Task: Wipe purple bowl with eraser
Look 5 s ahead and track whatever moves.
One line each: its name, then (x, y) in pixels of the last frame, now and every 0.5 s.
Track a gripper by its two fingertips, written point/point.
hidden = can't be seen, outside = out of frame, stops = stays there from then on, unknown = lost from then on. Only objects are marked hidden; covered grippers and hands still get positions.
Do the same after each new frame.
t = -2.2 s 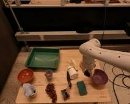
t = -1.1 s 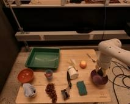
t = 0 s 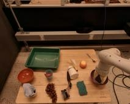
black eraser: (98, 79) (99, 80) (97, 78) (96, 75) (94, 74) (94, 78) (99, 79) (100, 78) (98, 78) (94, 78) (99, 81)
robot's right gripper: (97, 78)/(96, 78) (97, 79)/(96, 79) (100, 78)/(100, 77) (97, 73)/(96, 73) (92, 73)/(91, 73) (93, 78)/(92, 77) (98, 79)/(97, 78) (99, 77)/(98, 77) (96, 76)/(95, 76) (92, 77)/(91, 77) (97, 80)/(97, 80)

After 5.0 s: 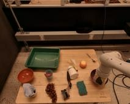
black eraser: (99, 81) (102, 79) (98, 76) (94, 76) (96, 81) (100, 81) (101, 79) (96, 78) (94, 80) (97, 83) (101, 82)
robot's right gripper: (97, 80)/(97, 80) (100, 78)/(99, 77) (97, 76)/(96, 75) (92, 75)/(91, 75) (94, 81)/(93, 80) (99, 81)/(98, 80) (99, 78)/(98, 77) (94, 76)/(93, 76) (91, 80)/(90, 79) (95, 83)/(94, 82) (99, 81)/(98, 80)

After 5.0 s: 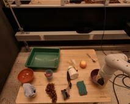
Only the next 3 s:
black eraser: (101, 82) (99, 79) (95, 78) (95, 82) (99, 83) (100, 80) (97, 78)
robot's right gripper: (99, 81)/(98, 80) (97, 78)/(96, 77) (93, 77)/(92, 77) (94, 82)/(93, 81) (97, 83)/(96, 82) (99, 81)/(98, 80) (95, 77)/(94, 76)

